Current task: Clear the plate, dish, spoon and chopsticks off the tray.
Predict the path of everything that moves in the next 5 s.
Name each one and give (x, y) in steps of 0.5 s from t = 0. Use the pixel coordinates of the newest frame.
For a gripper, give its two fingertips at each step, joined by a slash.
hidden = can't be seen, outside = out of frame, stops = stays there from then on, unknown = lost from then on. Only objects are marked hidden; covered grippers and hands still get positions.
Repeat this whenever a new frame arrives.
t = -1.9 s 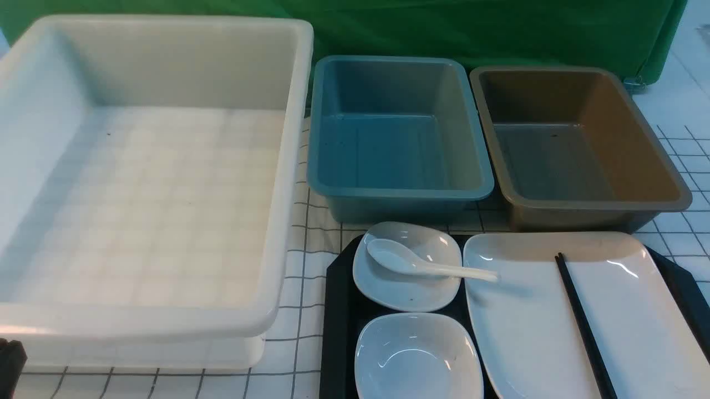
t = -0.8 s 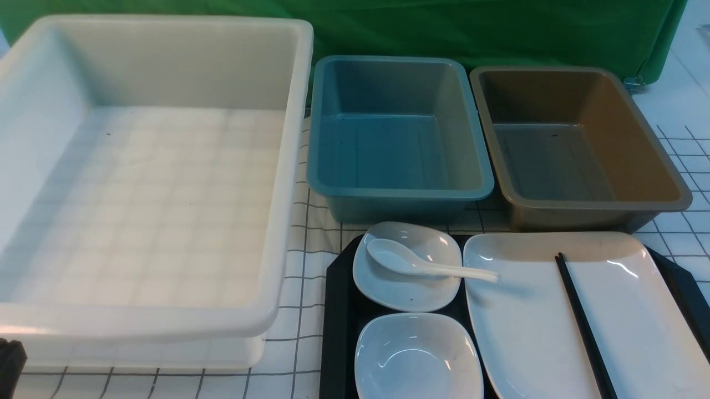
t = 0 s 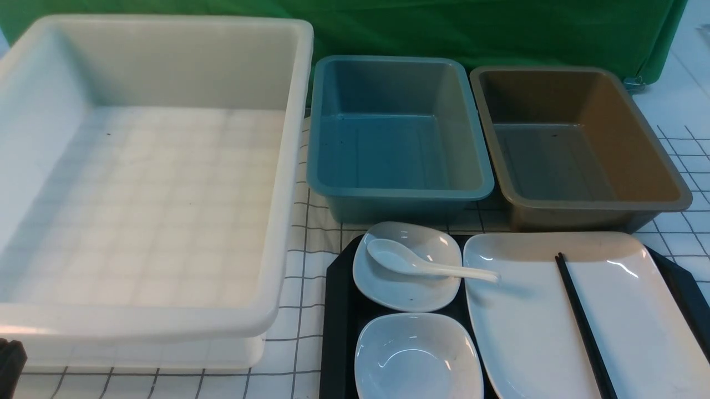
pair of black chopsticks: (587, 331) (587, 331) (587, 331) (587, 331) (587, 331) (587, 331) (589, 333) (606, 292) (626, 104) (562, 125) (549, 149)
robot's right gripper: outside outside (640, 312)/(671, 313) (554, 357)/(591, 355) (560, 355)/(597, 352) (562, 360)/(599, 356) (569, 369)/(587, 367) (619, 373)/(632, 370) (622, 103)/(634, 102) (548, 139)/(559, 139) (548, 145)/(570, 145)

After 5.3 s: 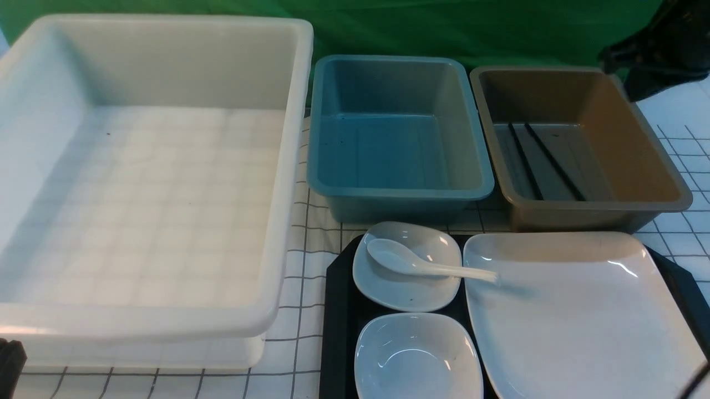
white soup spoon: (422, 263) (422, 263) (422, 263) (422, 263) (422, 263) (422, 263) (422, 263) (444, 215) (434, 132) (397, 85) (391, 135)
robot's left gripper: (9, 350)/(13, 350) (5, 341)/(9, 341) outside outside (361, 215)/(364, 216) (465, 221)/(476, 242) (486, 244)/(482, 280) (491, 269)/(491, 278) outside (393, 37)/(404, 38) (374, 60)/(407, 63)
robot's right gripper: (634, 80)/(636, 79) outside outside outside outside outside outside stops

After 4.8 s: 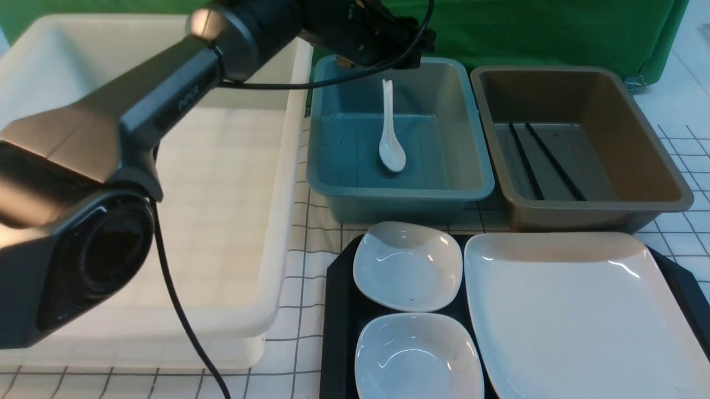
small white dish: (418, 364) (418, 364) (418, 364) (418, 364) (418, 364) (418, 364) (418, 364) (418, 364) (418, 364) (437, 390) (470, 335)
robot's left gripper: (385, 53)/(417, 53) (365, 14)/(369, 15) (312, 326)/(315, 327) (363, 316)/(398, 334) (359, 314)/(384, 334) (368, 321)/(390, 343) (374, 318)/(395, 340) (375, 332)/(396, 353) (369, 330)/(390, 352) (400, 366)/(404, 369) (422, 294)/(423, 295)

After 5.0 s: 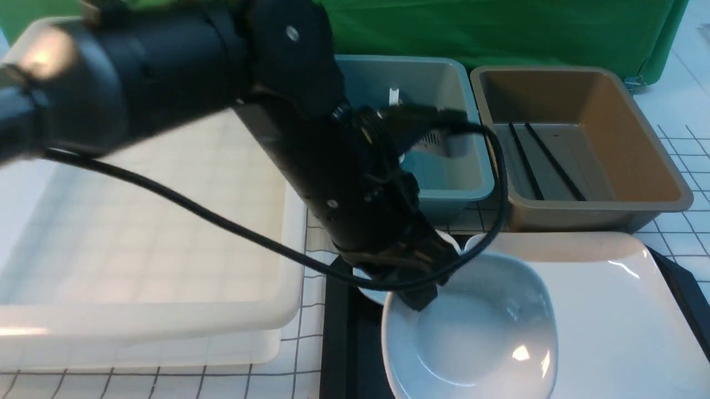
small white dish: (470, 335) (206, 142) (179, 200) (205, 218) (218, 222) (222, 217) stops
small white dish: (407, 267) (407, 267) (407, 267) (407, 267) (407, 267) (407, 267) (407, 267) (407, 267) (407, 267) (407, 267) (410, 284)
robot's left gripper: (422, 294)/(423, 295) (121, 105)/(122, 106) (149, 182)/(150, 183) (187, 198)/(188, 199) (204, 201)/(207, 202) (189, 174)/(210, 188) outside (389, 272)/(397, 274) (393, 236)/(435, 249) (369, 246)/(406, 260) (366, 247)/(399, 263)

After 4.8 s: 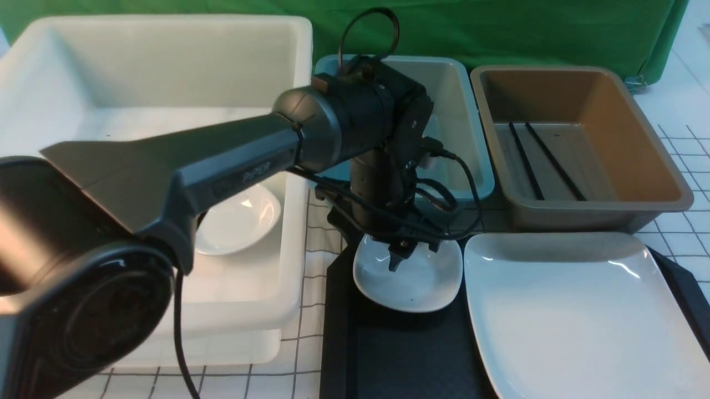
small white dish: (224, 215) (224, 215) (224, 215) (224, 215) (224, 215) (224, 215) (224, 215) (230, 208) (232, 204) stops
small white dish: (407, 267) (415, 308) (418, 327) (427, 333) (361, 217) (214, 63) (195, 137) (218, 194) (229, 203) stops
robot's left gripper: (363, 242)/(397, 258) (395, 265)/(430, 279) (389, 282)/(423, 299) (393, 299)/(407, 309) (425, 224)/(427, 224) (142, 43)/(143, 43) (148, 170)/(150, 169) (175, 203)/(185, 192) (147, 228)/(184, 197) (180, 237)/(207, 212) (195, 206)/(200, 203)

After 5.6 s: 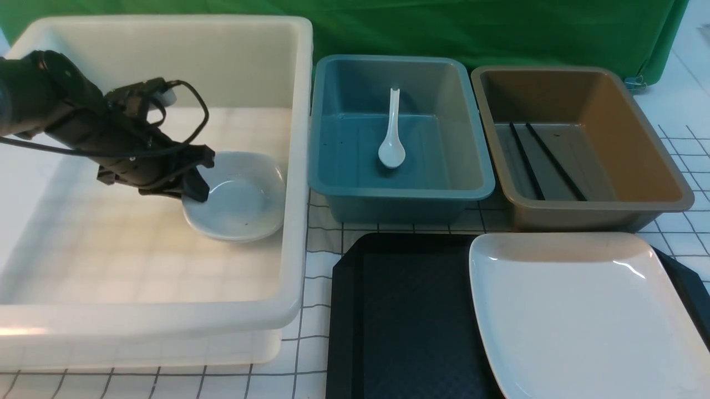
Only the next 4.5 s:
robot's left gripper: (194, 196)/(199, 195) (173, 193)/(197, 195) (143, 145)/(173, 151) (145, 178)/(145, 178) (192, 167)/(192, 167) (196, 164)/(196, 164) (196, 48)/(211, 44) (466, 251)/(501, 251) (473, 317)/(506, 319) (479, 320)/(509, 317)

